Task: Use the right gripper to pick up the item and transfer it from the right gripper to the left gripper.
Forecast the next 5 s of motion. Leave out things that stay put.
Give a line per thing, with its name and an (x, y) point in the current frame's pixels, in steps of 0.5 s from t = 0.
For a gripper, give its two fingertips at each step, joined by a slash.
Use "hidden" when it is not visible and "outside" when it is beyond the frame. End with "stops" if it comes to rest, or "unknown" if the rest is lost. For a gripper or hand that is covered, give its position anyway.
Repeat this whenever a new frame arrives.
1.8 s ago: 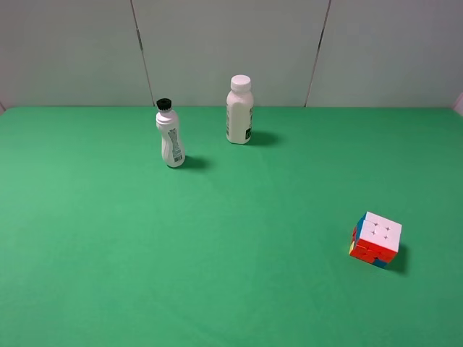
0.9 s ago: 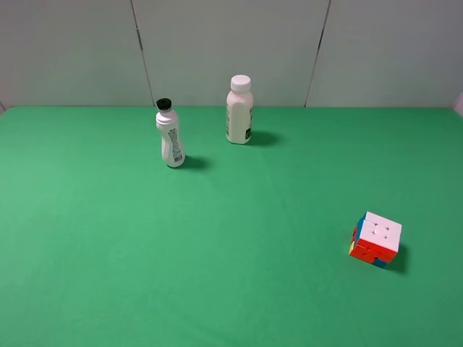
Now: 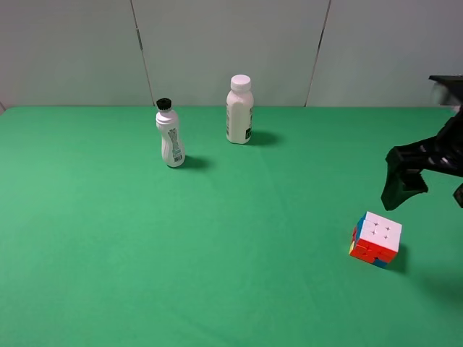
multicolored puzzle cube: (375, 239) (375, 239) (376, 240) (376, 241) (376, 241) (377, 240) (374, 226) (357, 198) (321, 185) (303, 175) (293, 163)
right gripper: (387, 209)/(462, 207) (357, 209)/(424, 212) (355, 221)/(415, 222) (354, 233)/(406, 233) (353, 245)/(397, 243) (354, 244)/(399, 241) (350, 230)/(395, 227) (334, 201)/(376, 199) (299, 187)/(332, 184) (283, 179)/(310, 174) (275, 168)/(298, 163)

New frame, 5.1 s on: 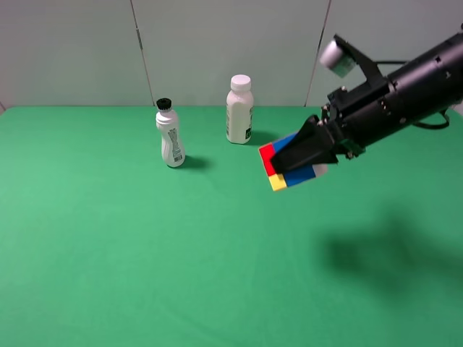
multicolored puzzle cube: (292, 160) (281, 124) (258, 134) (248, 140) (247, 140) (245, 138) (242, 137) (241, 135) stops
left gripper: outside outside outside outside (23, 145)/(54, 230) (73, 135)/(94, 222) (145, 131)/(161, 215) (191, 104)/(209, 188) (231, 92)/(245, 183) (238, 96)/(252, 184) (251, 97)/(268, 176)
right gripper: (274, 166)/(297, 160) (265, 132)/(285, 129) (242, 149)/(263, 135) (233, 157)/(253, 138) (232, 156)/(252, 138) (230, 153)/(250, 138) (224, 146)/(246, 140) (223, 145)/(245, 139) stops

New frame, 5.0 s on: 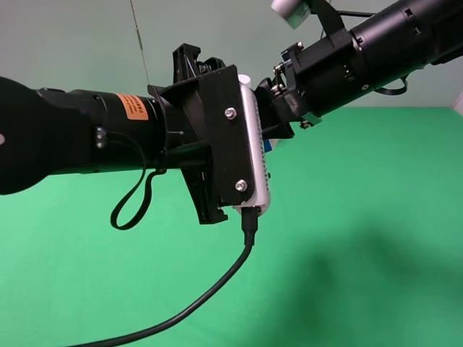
multicolored puzzle cube: (241, 132) (241, 132) (239, 131) (239, 135) (239, 135) (239, 135) (239, 135) (241, 120) (240, 118) (236, 134) (229, 156)
left gripper: (252, 98)/(270, 175) (250, 103)/(263, 158) (250, 103)/(263, 157) (250, 108)/(263, 161) (250, 108)/(263, 161) (250, 108)/(263, 161) (250, 108)/(263, 161) (248, 94)/(267, 145) (243, 94)/(272, 140) (237, 113)/(271, 156) (229, 139)/(264, 179)
right gripper: (223, 142)/(245, 136) (223, 142)/(245, 136) (218, 144)/(248, 135) (214, 143)/(253, 133) (236, 140)/(271, 130) (260, 143)/(296, 131) (306, 133)/(337, 124) (372, 160)/(399, 150) (419, 191)/(446, 179) (446, 230)/(462, 215) outside

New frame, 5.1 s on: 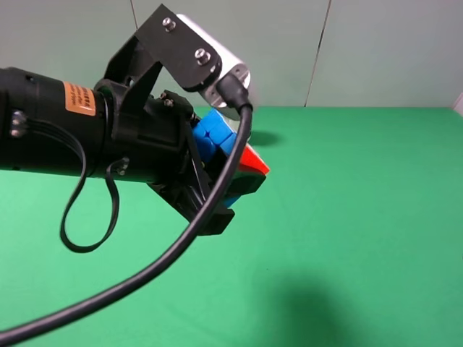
multicolored puzzle cube: (227, 158) (223, 170) (223, 171) (221, 179) (214, 198) (154, 179) (54, 157) (16, 149) (19, 152) (33, 162) (55, 177)
left gripper: (227, 142)/(263, 181) (223, 156)/(259, 195) (223, 156)/(259, 196) (221, 164)/(256, 204) (214, 184)/(248, 225) (159, 166)/(189, 202) (62, 145)/(91, 174) (18, 139)/(50, 161) (9, 143)/(48, 158) (19, 155)/(60, 166) (40, 172)/(80, 182)

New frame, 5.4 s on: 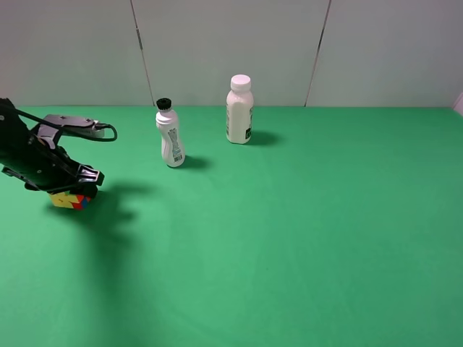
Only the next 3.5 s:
left gripper: (55, 184)/(94, 193) (41, 182)/(103, 194) (30, 177)/(95, 185) (8, 160)/(58, 165) outside outside outside outside

